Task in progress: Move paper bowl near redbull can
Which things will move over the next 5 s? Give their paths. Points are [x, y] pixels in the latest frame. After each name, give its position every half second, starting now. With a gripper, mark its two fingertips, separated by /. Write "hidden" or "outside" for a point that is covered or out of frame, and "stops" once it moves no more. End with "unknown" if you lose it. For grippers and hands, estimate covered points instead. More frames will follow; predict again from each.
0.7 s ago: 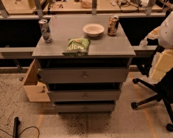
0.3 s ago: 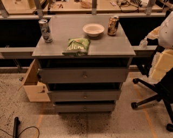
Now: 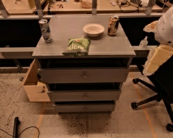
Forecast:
robot gripper: [144, 29]/[144, 74] [135, 26]/[134, 69] [129, 16]/[126, 59] [125, 4]/[118, 47] [121, 0]/[113, 42] [116, 0]/[110, 40] [109, 0]/[106, 35] [107, 11]/[106, 36] [105, 17]/[106, 37] [100, 20]/[101, 37] [96, 24]/[97, 36]

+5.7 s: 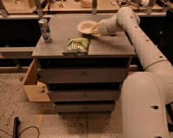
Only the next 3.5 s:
white paper bowl: [88, 27] [77, 28] [66, 29] [59, 31] [60, 35] stops
redbull can: [46, 31] [45, 31] [43, 31] [43, 31] stops
green chip bag: [77, 47] [77, 47] [77, 47] [77, 47] [77, 47] [81, 49] [84, 51] [84, 51]
robot gripper: [91, 30]/[91, 34] [81, 31]/[82, 35] [70, 32]/[72, 35] [64, 33]/[66, 36] [64, 36]/[67, 39] [64, 23]/[74, 41] [75, 2]/[85, 35] [87, 0]/[91, 24]

